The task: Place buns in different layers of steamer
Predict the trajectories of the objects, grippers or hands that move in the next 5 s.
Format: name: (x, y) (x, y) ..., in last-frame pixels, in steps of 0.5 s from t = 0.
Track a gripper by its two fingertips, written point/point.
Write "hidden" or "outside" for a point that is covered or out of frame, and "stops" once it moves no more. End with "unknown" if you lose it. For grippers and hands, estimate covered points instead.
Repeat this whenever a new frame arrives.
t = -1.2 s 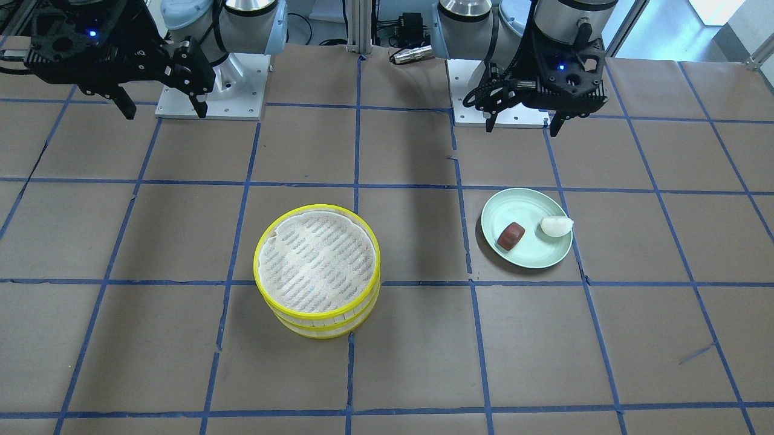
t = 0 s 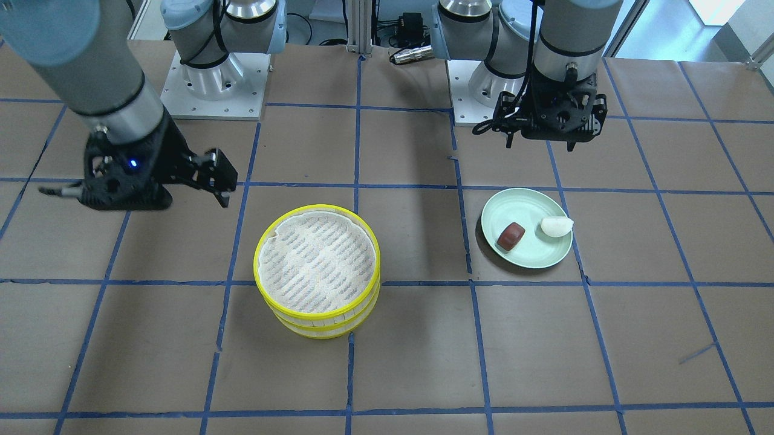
yellow steamer layer with white liner: (317, 266) (317, 266) (317, 266) (308, 263) (287, 261) (212, 272) (174, 279) (158, 283) (158, 283) (201, 275) (250, 272)
white bun: (556, 226) (556, 226) hidden hidden hidden hidden hidden (518, 230) hidden hidden (356, 288)
robot's left gripper: (567, 150)/(512, 148) (573, 172)/(525, 171) (588, 197)/(543, 196) (581, 225)/(539, 225) (574, 227)/(539, 226) (561, 227)/(555, 227) (559, 229)/(557, 229) (420, 246)/(418, 246) (339, 266)/(334, 266) (395, 257)/(351, 259) (518, 216)/(473, 215)
robot's right gripper: (232, 214)/(174, 215) (271, 256)/(221, 256) (271, 261)/(236, 261) (258, 261)/(251, 261) (235, 255)/(230, 255) (140, 276)/(134, 277) (100, 289)/(95, 290) (99, 288)/(93, 288) (100, 287)/(95, 287) (113, 276)/(108, 277) (202, 259)/(197, 258)

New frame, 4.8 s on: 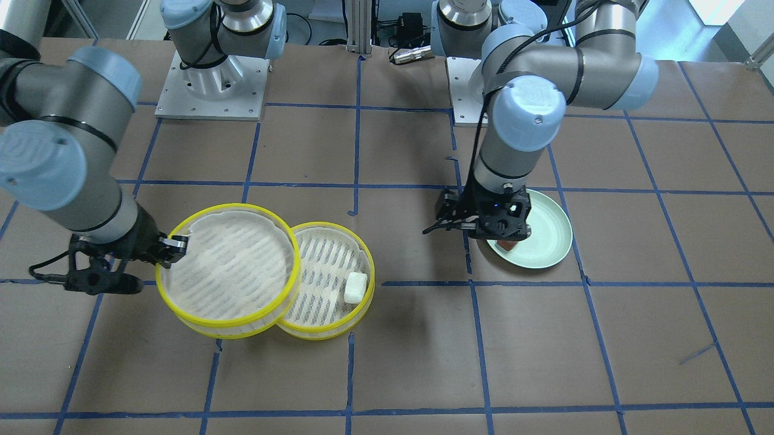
yellow steamer layer with white liner: (229, 269) (291, 276) (318, 276) (321, 273) (318, 269) (315, 267) (312, 266) (309, 269) stops
brown bun: (512, 236) (512, 236) (512, 236) (512, 237) (516, 244) (503, 243) (475, 238) (436, 240) (397, 246) (354, 267) (311, 288)
robot's left gripper: (488, 234)/(442, 232) (540, 208)/(498, 208) (538, 227)/(497, 227) (530, 230)/(498, 230) (520, 233)/(511, 233) (524, 234)/(518, 234) (470, 229)/(466, 229) (433, 229)/(429, 229) (403, 232)/(399, 233) (374, 240)/(370, 241) (343, 225)/(334, 226)
robot's right gripper: (165, 263)/(160, 263) (248, 259)/(243, 258) (265, 260)/(261, 259) (263, 259)/(258, 258) (261, 256)/(257, 255) (260, 251)/(255, 250) (255, 252)/(251, 251) (252, 253)/(247, 252) (258, 254)/(239, 250) (226, 242)/(177, 237) (195, 165)/(134, 160)

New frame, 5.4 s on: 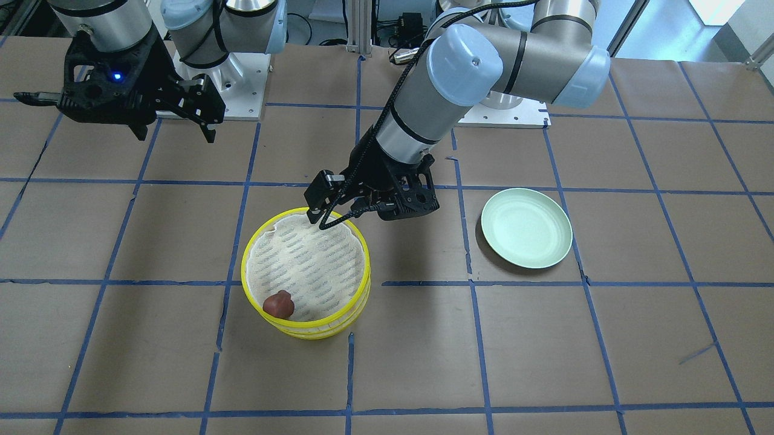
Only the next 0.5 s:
robot's left gripper: (349, 216)/(314, 221) (416, 232)/(367, 227)

